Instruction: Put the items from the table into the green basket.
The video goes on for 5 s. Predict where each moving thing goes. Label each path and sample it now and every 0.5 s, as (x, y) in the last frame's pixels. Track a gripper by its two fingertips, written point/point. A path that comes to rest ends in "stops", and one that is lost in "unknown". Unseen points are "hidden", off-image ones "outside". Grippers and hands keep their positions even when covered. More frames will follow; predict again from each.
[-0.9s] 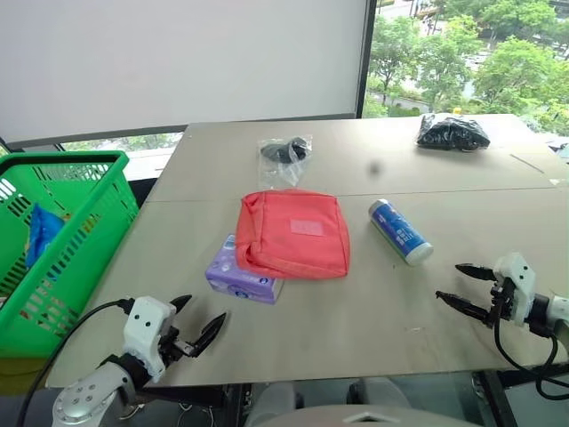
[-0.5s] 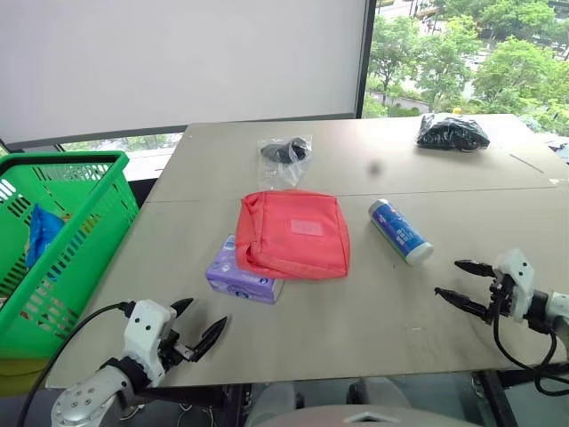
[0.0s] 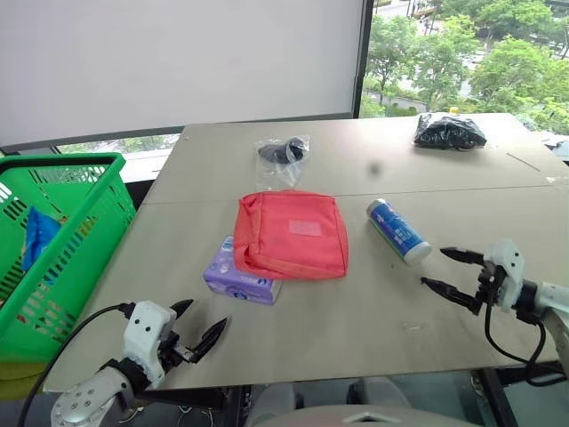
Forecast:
red fabric pouch: (293, 234) (293, 234) (352, 197) (412, 160) (462, 142) (465, 166) (468, 190) (469, 204) (469, 204) (478, 210) (484, 214)
purple tissue pack: (248, 269) (248, 269) (248, 269) (248, 269) (248, 269) (249, 269) (249, 269) (250, 269) (122, 173) (7, 247) hidden
blue and white cylindrical package: (401, 232) (401, 232) (403, 232) (404, 232) (402, 231) (402, 231) (402, 231) (402, 231) (402, 231) (412, 236) (416, 238)
black item in clear plastic bag: (284, 161) (284, 161) (289, 157) (294, 152) (294, 149) (295, 149) (296, 150) (297, 150) (297, 150) (307, 150) (310, 149)
left gripper: (194, 300)/(228, 318) (211, 287)/(239, 321) (231, 253)/(260, 289) (251, 219)/(282, 257) (272, 194)/(301, 233) (252, 218)/(283, 244) (231, 242)/(264, 254) (222, 257)/(245, 260) (101, 175)/(118, 184) outside (81, 157)/(136, 168)
right gripper: (439, 250)/(421, 279) (341, 251)/(339, 295) (385, 203)/(383, 236) (429, 156)/(427, 177) (489, 125)/(474, 144) (442, 164)/(431, 191) (395, 203)/(388, 239) (368, 223)/(362, 265) (353, 201)/(346, 243) (337, 167)/(327, 210) (394, 197)/(375, 228)

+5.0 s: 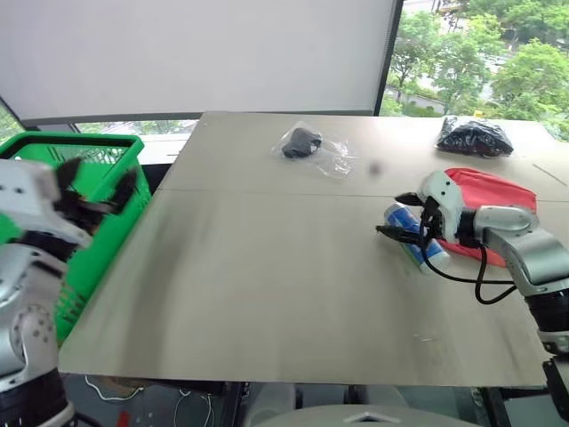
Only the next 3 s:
red fabric pouch: (484, 214) (475, 207) (475, 207) (475, 207) (470, 206) (473, 206) (477, 209)
blue and white cylindrical package: (416, 238) (406, 234) (396, 222) (310, 178) (301, 184) (115, 175) (9, 182)
left gripper: (81, 157)/(136, 168) (233, 222)/(258, 261) (245, 218)/(272, 254) (276, 153)/(298, 155) (286, 155)/(305, 157) (101, 147)/(127, 147) (0, 151)/(15, 150)
right gripper: (394, 197)/(375, 228) (414, 240)/(397, 261) (408, 230)/(392, 245) (333, 191)/(309, 222) (322, 196)/(300, 239) (328, 187)/(314, 228) (330, 183)/(319, 223)

